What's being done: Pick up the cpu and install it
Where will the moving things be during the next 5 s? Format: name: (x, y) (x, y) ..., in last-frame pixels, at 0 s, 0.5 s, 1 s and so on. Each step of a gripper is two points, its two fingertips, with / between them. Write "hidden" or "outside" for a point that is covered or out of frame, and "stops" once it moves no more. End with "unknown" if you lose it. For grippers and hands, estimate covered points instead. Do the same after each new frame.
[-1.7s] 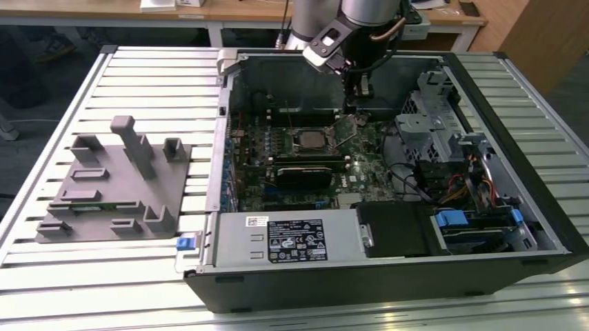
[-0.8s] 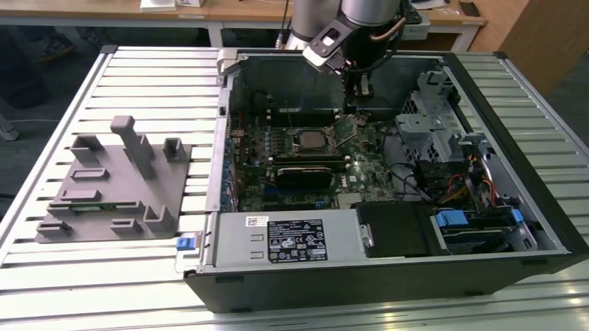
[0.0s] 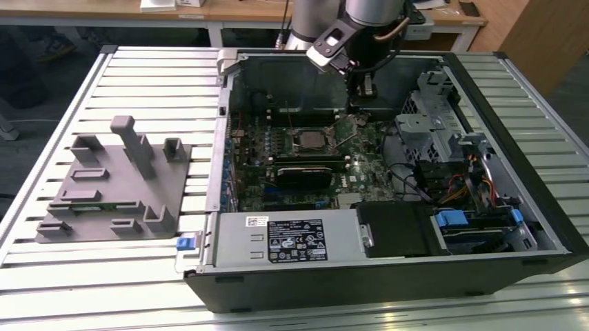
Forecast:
gripper: (351, 117)/(351, 117) (352, 117)/(352, 117) (354, 116)/(354, 116) (355, 116)/(355, 116) (359, 116)/(359, 116) (360, 116)/(360, 116) (360, 115)/(360, 115) (361, 115)/(361, 115) stops

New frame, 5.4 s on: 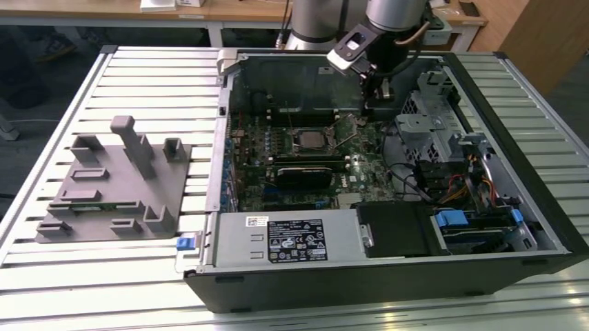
gripper: (365, 119)/(365, 119) (366, 120)/(366, 120) (366, 122)/(366, 122) (365, 121)/(365, 121) (364, 123)/(364, 123) (364, 124)/(364, 124) (363, 126)/(363, 125) (362, 126)/(362, 126) (360, 126)/(360, 126) (358, 125)/(358, 125) (350, 125)/(350, 125)

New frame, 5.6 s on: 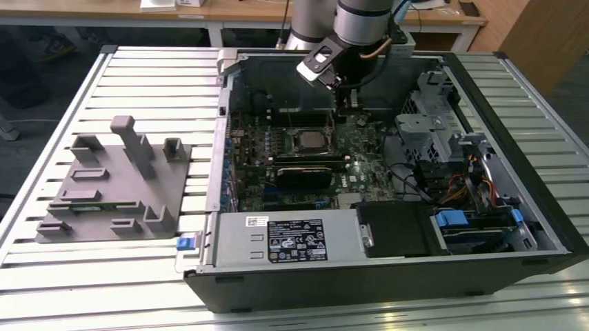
metal CPU socket retention bracket: (330, 128) (329, 128) (326, 128) (322, 130) (321, 130) stops
gripper: (339, 126)/(339, 126) (336, 127)/(335, 127) (331, 128)/(331, 128) (324, 129)/(324, 129) (323, 131)/(323, 131) (320, 132)/(320, 132) (318, 132)/(318, 132) stops

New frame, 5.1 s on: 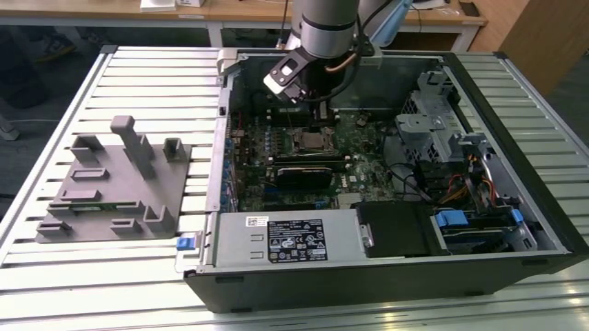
gripper: (314, 135)/(314, 135) (311, 136)/(311, 136) (309, 137)/(309, 137) (307, 138)/(307, 138) (307, 139)/(307, 139) (306, 141)/(306, 141) stops

